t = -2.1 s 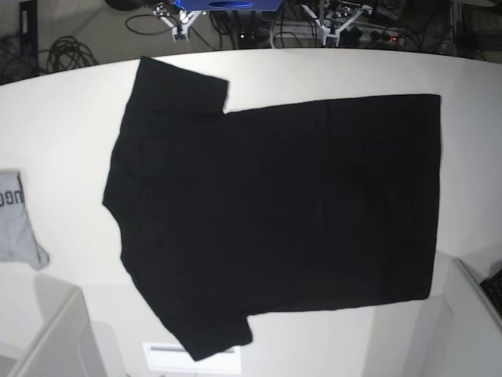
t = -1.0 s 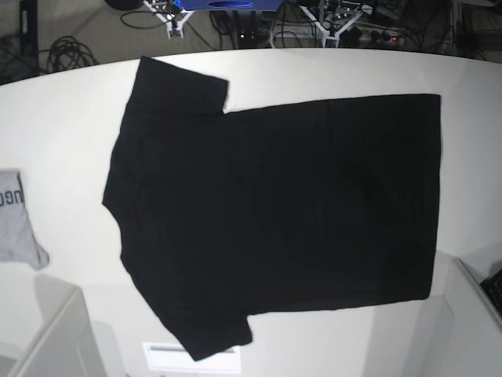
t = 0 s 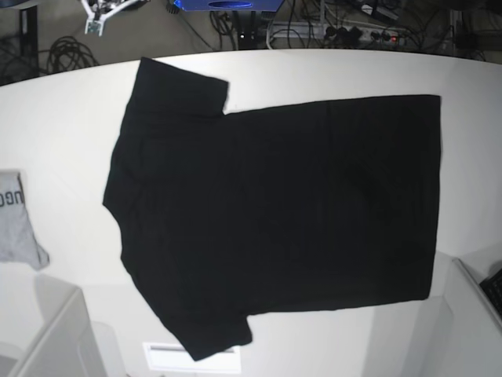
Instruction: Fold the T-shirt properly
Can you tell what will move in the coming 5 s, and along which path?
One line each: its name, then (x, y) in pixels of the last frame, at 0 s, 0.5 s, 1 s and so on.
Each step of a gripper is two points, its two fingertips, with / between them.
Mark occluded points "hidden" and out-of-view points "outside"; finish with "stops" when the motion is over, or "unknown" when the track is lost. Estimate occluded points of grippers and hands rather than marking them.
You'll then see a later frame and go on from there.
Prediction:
robot's left gripper: (390, 0)/(390, 0) (398, 25)/(397, 25) (391, 38)/(391, 38) (422, 55)/(413, 54) (444, 58)/(413, 62) (444, 65)/(419, 75) (462, 83)/(442, 95) (454, 97)/(435, 110) (435, 111)/(415, 122) (424, 113)/(424, 113) (425, 101)/(425, 102)
robot's right gripper: (109, 14)/(108, 14) (78, 73)/(78, 73) (116, 103)/(108, 99) (121, 111)/(105, 103) (121, 110)/(105, 101) (143, 110)/(126, 103) (155, 110)/(137, 104) (155, 110)/(137, 104) (154, 108)/(139, 103) (152, 105)/(152, 105) (145, 91)/(145, 91)

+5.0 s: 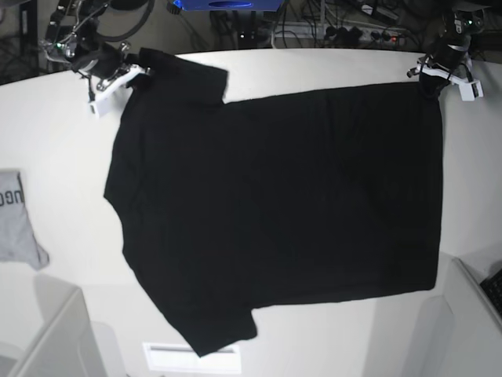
black T-shirt: (270, 200) (267, 195) (269, 201) (272, 214) (273, 225) (273, 230) stops
robot's left gripper: (425, 101)/(425, 102) (425, 106)/(424, 106) (435, 130)/(435, 130) (435, 140)/(434, 140) (444, 155)/(443, 155) (439, 177)/(438, 177) (443, 189)/(442, 190) (438, 196)/(437, 197) (497, 187)/(470, 211) (485, 136)/(459, 160) (471, 130)/(447, 153)
robot's right gripper: (145, 91)/(145, 91) (140, 101)/(140, 101) (139, 152)/(139, 152) (146, 178)/(146, 178) (151, 208)/(151, 208) (152, 224)/(152, 224) (160, 226)/(160, 226) (156, 232)/(156, 232) (118, 243)/(105, 230) (121, 176)/(109, 156) (116, 184)/(107, 164)

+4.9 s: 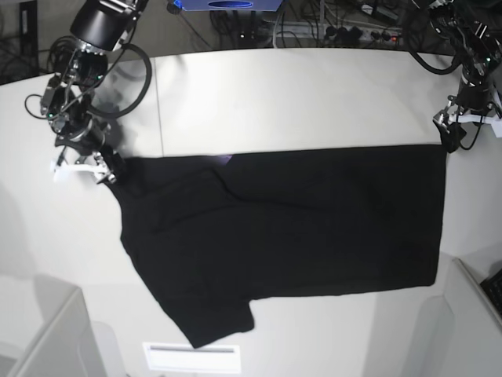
black T-shirt: (273, 232) (273, 232) (273, 232) (273, 231) (275, 219) (277, 180) (278, 160) (275, 156) stops
robot's left gripper: (474, 130)/(449, 153) (464, 144)/(441, 168) (448, 162)/(427, 184) (436, 166)/(432, 170) (437, 150)/(436, 151) (441, 108)/(440, 109) (441, 88)/(440, 88) (442, 86)/(440, 87) (461, 77)/(438, 91) outside/(490, 122) outside/(478, 127)
robot's right gripper: (116, 182)/(106, 162) (116, 185)/(106, 165) (117, 186)/(107, 167) (117, 179)/(114, 172) (117, 158)/(116, 156) (110, 116)/(109, 115) (116, 93)/(115, 92) (102, 93)/(102, 91) (105, 105)/(94, 90) (100, 153)/(90, 138) (146, 247)/(127, 234)

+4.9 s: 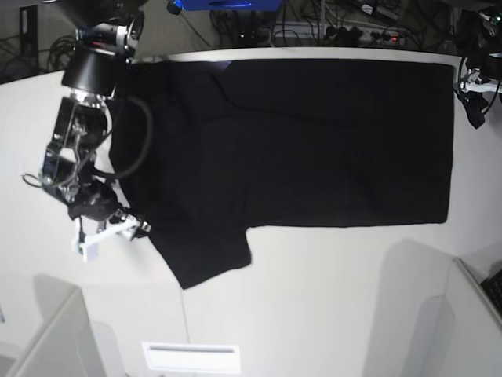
black T-shirt: (275, 155) (275, 155) (275, 155) (275, 155) (275, 155) (275, 155) (275, 155) (274, 155) (274, 153) (274, 149) (272, 142)
robot's left gripper: outside/(476, 127) outside/(492, 112) outside/(496, 105) outside/(494, 108) (498, 186)/(473, 201) (458, 217)/(430, 226) (447, 222)/(423, 229) (426, 222)/(425, 222) (416, 217)/(415, 217) (428, 207)/(427, 207) (437, 192)/(436, 192)
robot's right gripper: (141, 236)/(122, 224) (157, 264)/(136, 253) (172, 264)/(150, 256) (168, 257)/(165, 256) (168, 256)/(167, 256) (169, 256)/(168, 256) (169, 256)/(168, 256) (165, 257)/(165, 256) (155, 256)/(155, 256) (150, 242)/(150, 242) (145, 227)/(145, 227)

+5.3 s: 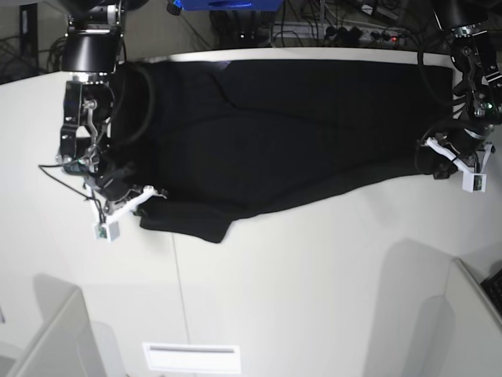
black T-shirt: (271, 137) (272, 126) (273, 120) (275, 114) (276, 110) (276, 110) (275, 108) (276, 110) (276, 117) (270, 159) (267, 161)
robot's left gripper: (436, 180)/(435, 180) (443, 165)/(442, 165) (441, 151)/(440, 151) (450, 136)/(448, 135) (447, 123)/(446, 123) (443, 109)/(441, 108) (463, 109)/(438, 107) (461, 120)/(461, 120) (434, 118)/(433, 118) (428, 153)/(428, 153) (442, 174)/(441, 174)
robot's right gripper: (145, 219)/(145, 219) (131, 211)/(130, 211) (119, 185)/(119, 185) (125, 156)/(125, 155) (122, 135)/(121, 135) (120, 123)/(119, 123) (127, 125)/(112, 120) (143, 132)/(143, 132) (140, 128)/(140, 128) (129, 173)/(128, 173) (127, 197)/(126, 197)

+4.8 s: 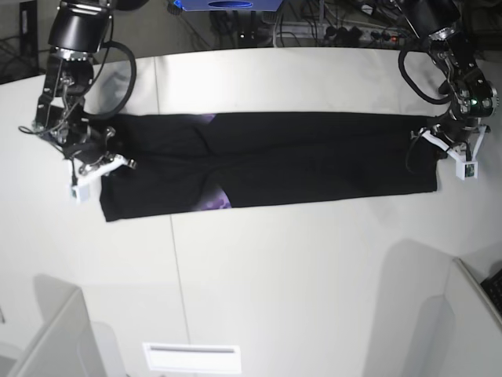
black T-shirt: (267, 161) (267, 161) (267, 161) (267, 161) (267, 160) (280, 157) (264, 159) (247, 161) (239, 160) stops
robot's left gripper: (434, 158)/(434, 158) (468, 161)/(467, 161) (463, 129)/(433, 143) (434, 148)/(403, 156) (416, 146)/(415, 147) (433, 149)/(430, 149) (379, 157)/(377, 156) (324, 159)/(321, 157) (277, 155)/(275, 153) (273, 155)/(271, 153) (273, 155)/(271, 153)
robot's right gripper: (123, 178)/(123, 178) (129, 196)/(128, 195) (131, 192)/(130, 192) (136, 182)/(136, 182) (137, 179)/(137, 179) (137, 179)/(136, 179) (139, 179)/(139, 179) (139, 179)/(139, 179) (140, 174)/(139, 174) stops

